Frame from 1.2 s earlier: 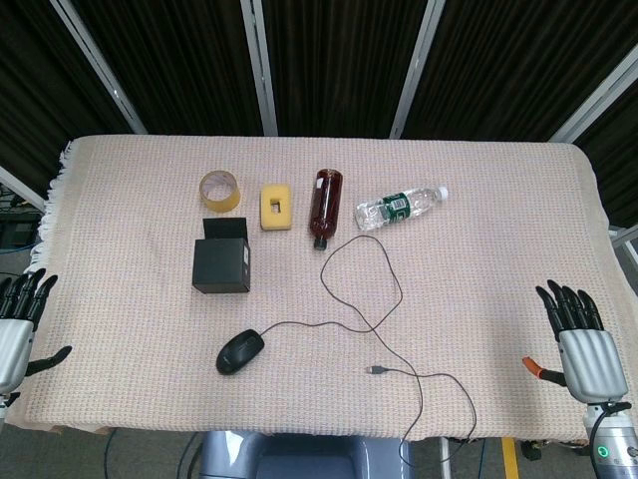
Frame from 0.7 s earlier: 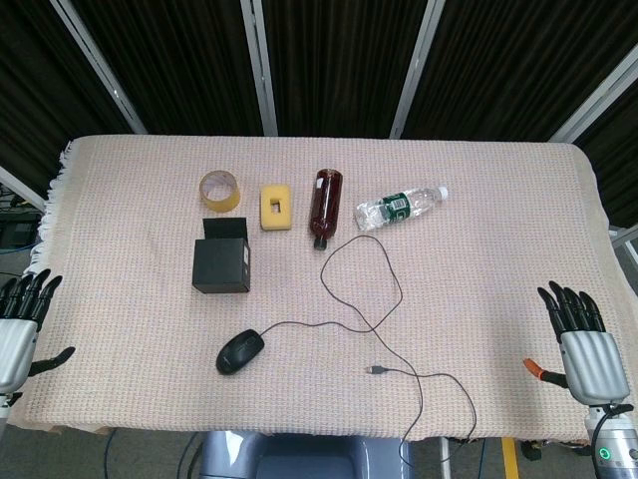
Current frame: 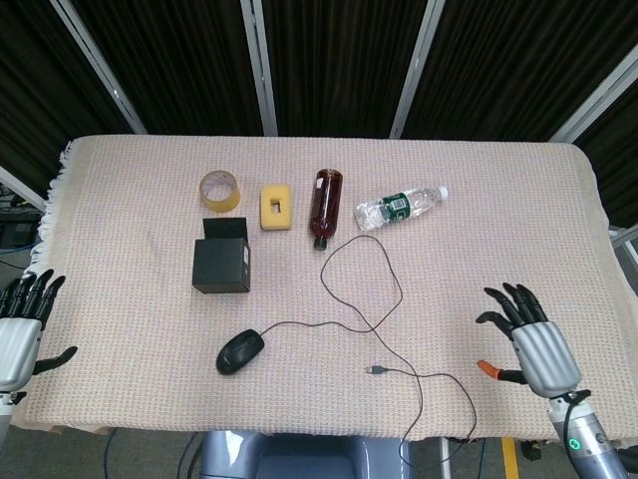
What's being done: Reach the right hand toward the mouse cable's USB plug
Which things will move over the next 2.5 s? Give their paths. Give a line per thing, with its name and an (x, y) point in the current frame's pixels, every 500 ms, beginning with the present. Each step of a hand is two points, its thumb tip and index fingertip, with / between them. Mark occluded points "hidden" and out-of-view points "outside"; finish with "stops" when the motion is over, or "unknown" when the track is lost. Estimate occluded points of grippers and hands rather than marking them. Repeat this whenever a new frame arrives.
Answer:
right robot hand: (480, 362)/(477, 320) (404, 373)/(399, 340) (365, 385)/(362, 358) (365, 377)/(366, 358) (375, 375)/(376, 360) (380, 373)/(381, 362)

